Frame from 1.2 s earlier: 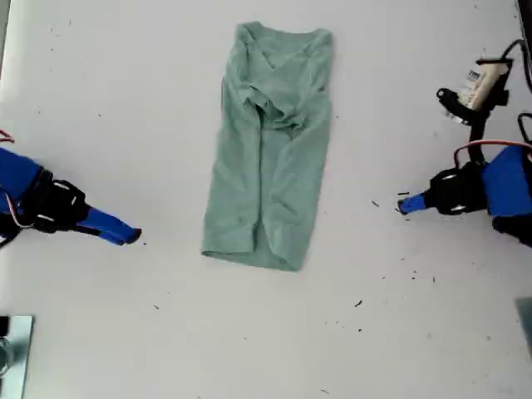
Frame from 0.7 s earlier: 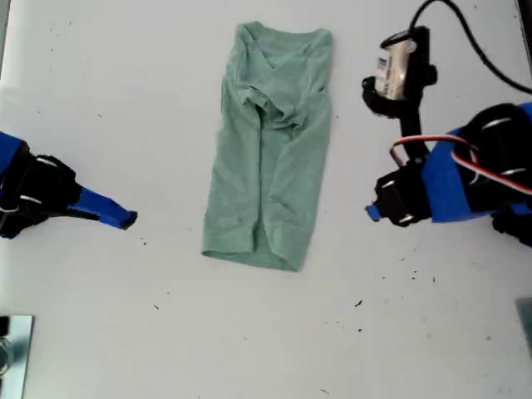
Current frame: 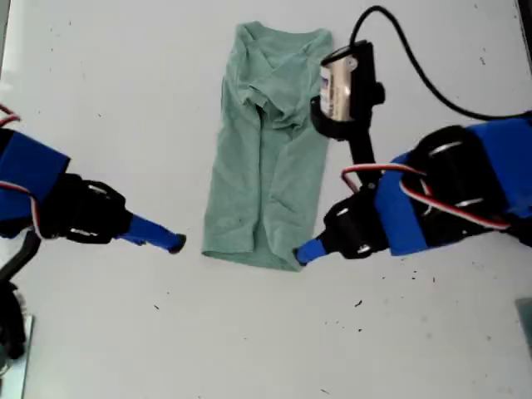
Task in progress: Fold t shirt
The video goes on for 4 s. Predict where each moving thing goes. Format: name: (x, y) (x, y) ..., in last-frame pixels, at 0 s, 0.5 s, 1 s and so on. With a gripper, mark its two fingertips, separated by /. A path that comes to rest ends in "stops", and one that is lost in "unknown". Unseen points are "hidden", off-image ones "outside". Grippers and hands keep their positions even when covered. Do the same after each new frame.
green t-shirt: (270, 148) (270, 148) (261, 163) (259, 179) (260, 163) (256, 137) (254, 132) stops
robot's left gripper: (160, 246)/(143, 242) (218, 220)/(197, 215) (234, 245)/(234, 245) (252, 278)/(252, 278) (256, 244)/(256, 244) (233, 95)/(219, 97) (132, 108)/(125, 114) (147, 194)/(140, 197) (137, 228)/(131, 225)
robot's right gripper: (340, 231)/(313, 243) (307, 238)/(279, 252) (305, 235)/(302, 236) (308, 252)/(306, 254) (291, 209)/(288, 211) (285, 79)/(257, 88) (394, 53)/(375, 52) (417, 151)/(404, 148) (422, 144)/(410, 146)

